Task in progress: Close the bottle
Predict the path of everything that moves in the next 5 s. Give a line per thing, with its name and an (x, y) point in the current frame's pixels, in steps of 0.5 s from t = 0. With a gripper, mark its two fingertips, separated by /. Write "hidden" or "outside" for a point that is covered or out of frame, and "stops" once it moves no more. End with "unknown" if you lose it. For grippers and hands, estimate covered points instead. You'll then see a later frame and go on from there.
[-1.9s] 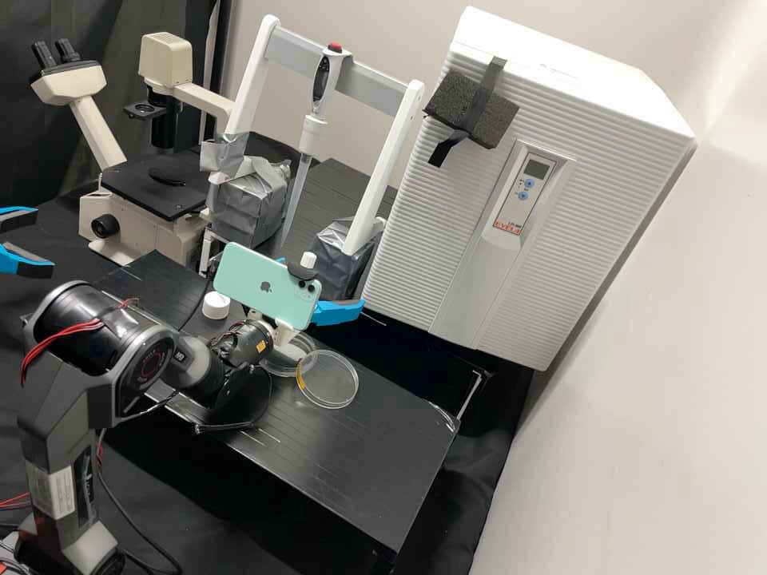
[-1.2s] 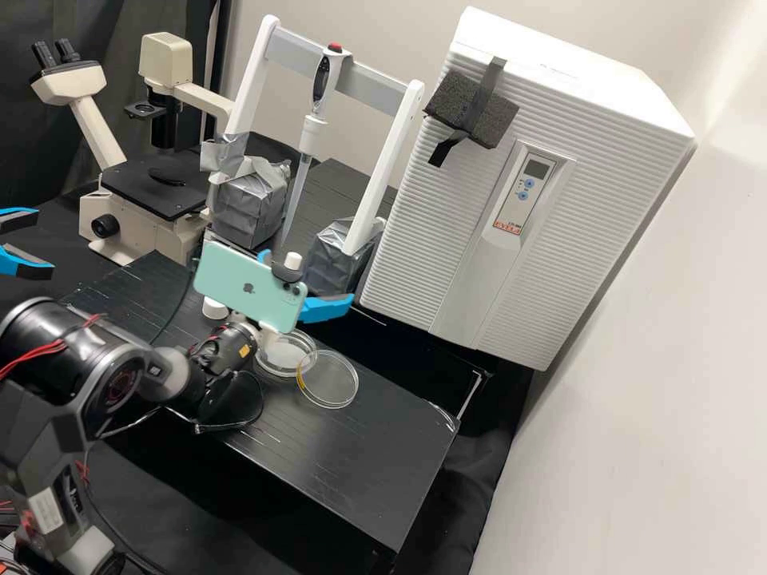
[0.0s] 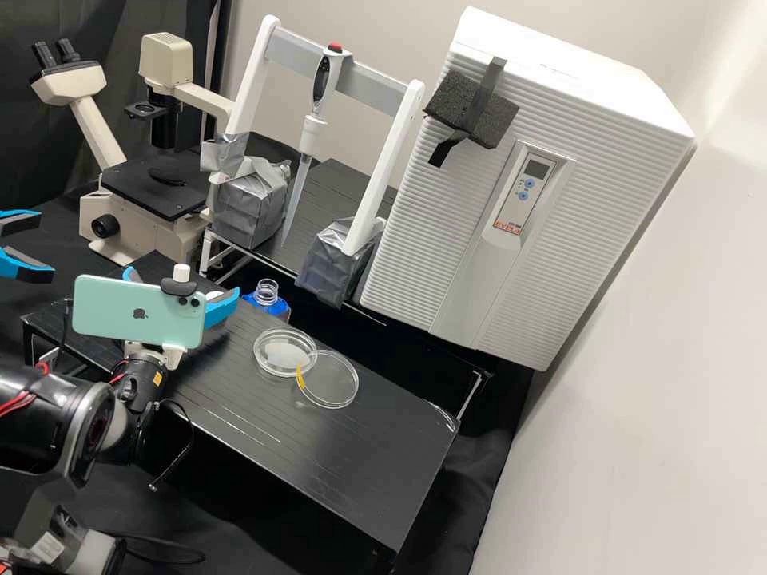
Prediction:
white bottle cap: (216, 304) (216, 304) (216, 304) (216, 304) (216, 304) (214, 303) (211, 300) (210, 298) (217, 275) (242, 256) (258, 271)
robot's right gripper: (244, 295)/(121, 271) (252, 309)/(134, 283) (216, 297)/(184, 289) (218, 297)/(187, 289) (222, 295)/(191, 288) (222, 295)/(191, 288) (248, 254)/(217, 245) (280, 269)/(253, 259) (287, 276)/(260, 266) stops

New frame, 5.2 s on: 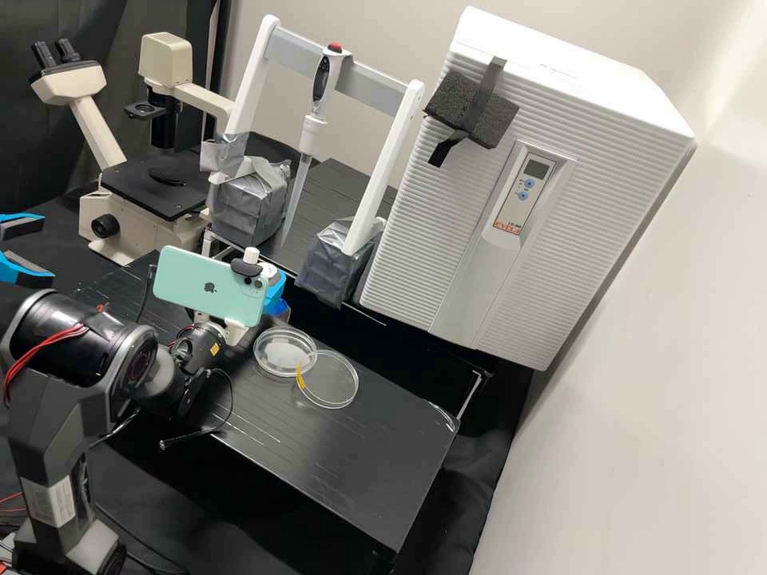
robot's right gripper: (281, 273)/(254, 262) (288, 276)/(261, 266) (288, 275)/(261, 265) (284, 270)/(257, 260) (282, 274)/(255, 264) (281, 278)/(254, 268) (279, 274)/(252, 264) (292, 280)/(265, 270) (285, 280)/(259, 270) (312, 297)/(213, 262) (310, 293)/(211, 259)

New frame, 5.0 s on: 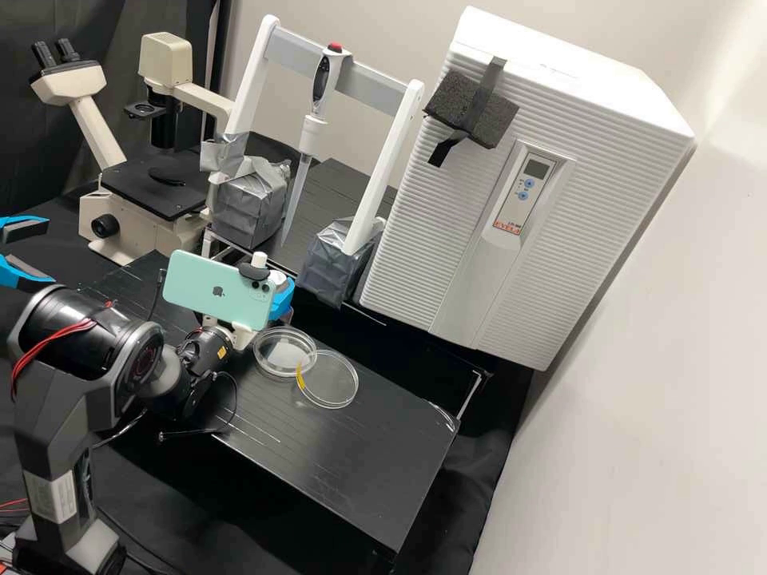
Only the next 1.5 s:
robot's right gripper: (292, 281)/(265, 271) (285, 280)/(259, 270) (312, 297)/(213, 262) (310, 293)/(211, 259)

